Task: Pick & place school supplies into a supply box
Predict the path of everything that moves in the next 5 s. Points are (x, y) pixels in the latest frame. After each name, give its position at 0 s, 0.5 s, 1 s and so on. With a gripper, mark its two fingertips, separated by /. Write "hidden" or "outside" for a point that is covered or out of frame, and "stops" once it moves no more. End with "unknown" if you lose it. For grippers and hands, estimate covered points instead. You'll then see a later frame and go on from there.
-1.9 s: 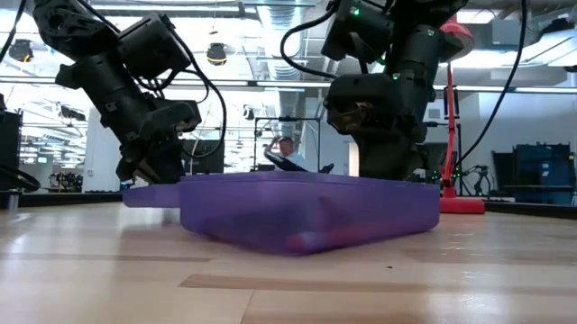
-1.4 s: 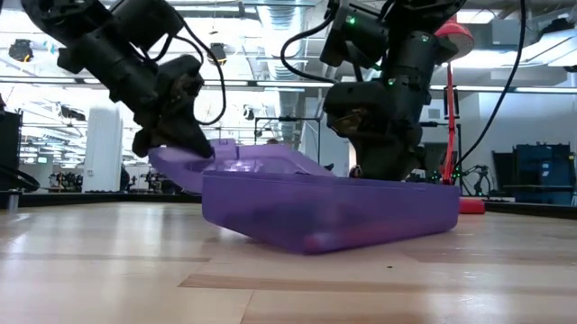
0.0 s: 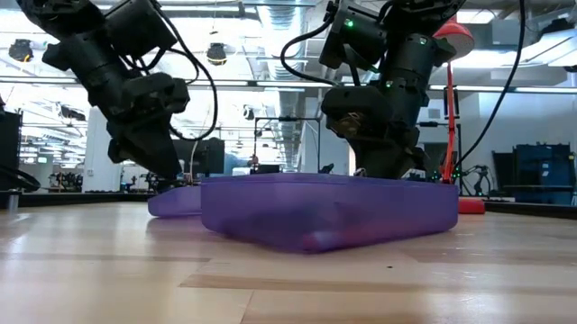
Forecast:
purple translucent supply box: (314, 210) (318, 210) (323, 211) (321, 211) (318, 204) (317, 198) (316, 193) (317, 189) (318, 184) (314, 179) (295, 166)
robot's left gripper: (174, 180)/(178, 174) (154, 213)/(165, 204) (177, 202)/(189, 178) (184, 205)/(196, 179) (207, 196)/(218, 161) (234, 158)/(240, 112) (232, 156)/(236, 108) (233, 156)/(237, 108) (237, 156)/(241, 110) (253, 128)/(254, 78) (257, 118)/(256, 68)
robot's right gripper: (361, 206)/(365, 207) (359, 205)/(363, 207) (361, 205)/(364, 207) (361, 210)/(364, 211) (357, 216)/(361, 218) (359, 216)/(363, 218) (355, 185)/(358, 186) (431, 162)/(433, 163) (537, 167)/(539, 168) (480, 219)/(484, 219) (428, 227)/(432, 227)

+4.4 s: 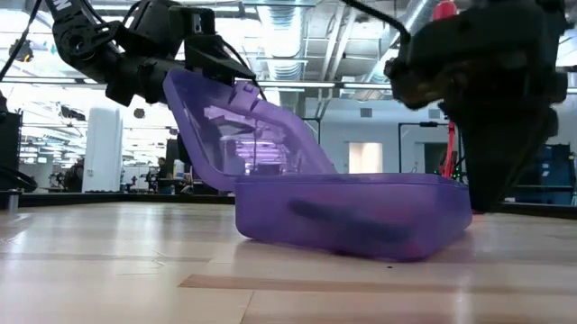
purple translucent supply box: (318, 181) (299, 169) (277, 155) (277, 155) (279, 156) (279, 155) (275, 156) (269, 159) (270, 177) (273, 195) (275, 196)
robot's left gripper: (253, 128)/(255, 79) (256, 120)/(256, 69) (264, 108)/(262, 58) (262, 103)/(261, 54) (259, 105)/(254, 52) (264, 88)/(255, 32) (265, 76)/(253, 17) (254, 102)/(245, 42) (255, 107)/(246, 49) (234, 158)/(235, 113) (228, 138)/(229, 97)
robot's right gripper: (488, 208)/(491, 209) (445, 229)/(448, 230) (384, 218)/(388, 219) (389, 219)/(392, 219) (394, 220)/(397, 220) (394, 220)/(397, 221) (377, 213)/(380, 214) (354, 199)/(357, 200) (394, 135)/(397, 137) (314, 140)/(317, 143) (321, 164)/(325, 166)

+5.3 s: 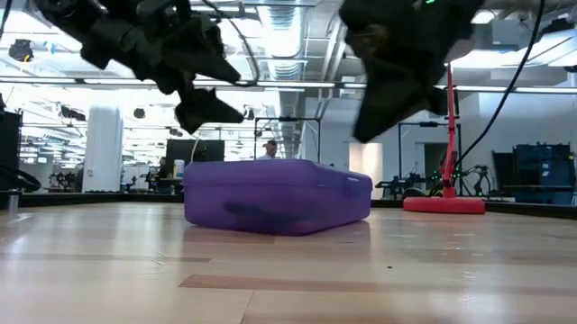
purple translucent supply box: (277, 196) (277, 196) (280, 196) (276, 196) (272, 196) (268, 195) (264, 196) (259, 196) (252, 196) (246, 195) (246, 195)
robot's left gripper: (242, 119)/(238, 81) (272, 168)/(267, 147) (275, 172)/(270, 152) (269, 176)/(267, 160) (267, 176)/(267, 171) (262, 179)/(262, 178) (257, 189)/(257, 189) (255, 170)/(255, 170) (257, 122)/(257, 122) (222, 35)/(222, 35) (192, 26)/(192, 26)
robot's right gripper: (354, 139)/(358, 142) (369, 169)/(373, 172) (366, 186)/(366, 186) (355, 192)/(355, 192) (352, 192)/(352, 192) (344, 188)/(344, 188) (324, 211)/(324, 211) (353, 198)/(353, 198) (348, 155)/(348, 155) (370, 48)/(370, 48) (402, 30)/(402, 30)

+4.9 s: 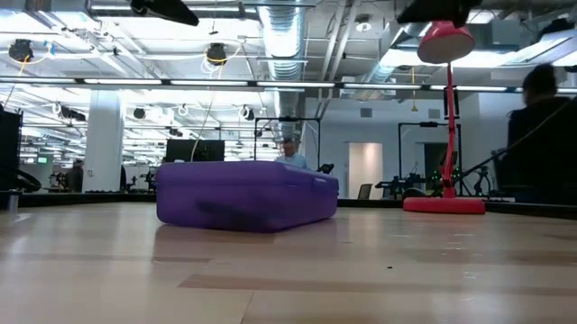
robot's left gripper: (199, 24)/(199, 24) (170, 37)/(170, 37) (145, 38)/(145, 38) (142, 49)/(142, 49) (152, 57)/(152, 57) (153, 67)/(153, 67) (154, 63)/(154, 63) (154, 69)/(154, 69) (147, 31)/(147, 31) (143, 41)/(143, 41) (145, 51)/(145, 51)
robot's right gripper: (395, 20)/(395, 20) (406, 39)/(406, 39) (418, 73)/(418, 73) (432, 89)/(432, 89) (448, 88)/(448, 88) (468, 82)/(468, 82) (465, 88)/(465, 88) (445, 95)/(445, 95) (456, 61)/(456, 61) (456, 80)/(456, 80) (460, 87)/(460, 87)

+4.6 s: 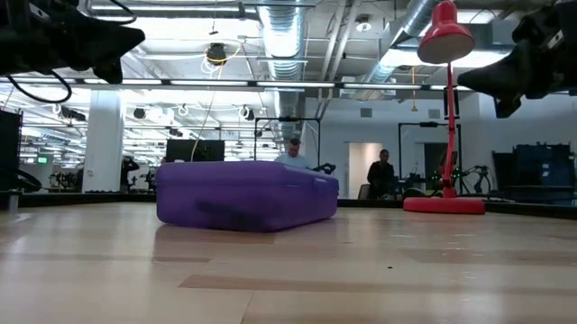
robot's left gripper: (143, 37)/(143, 37) (145, 58)/(145, 58) (144, 71)/(144, 71) stops

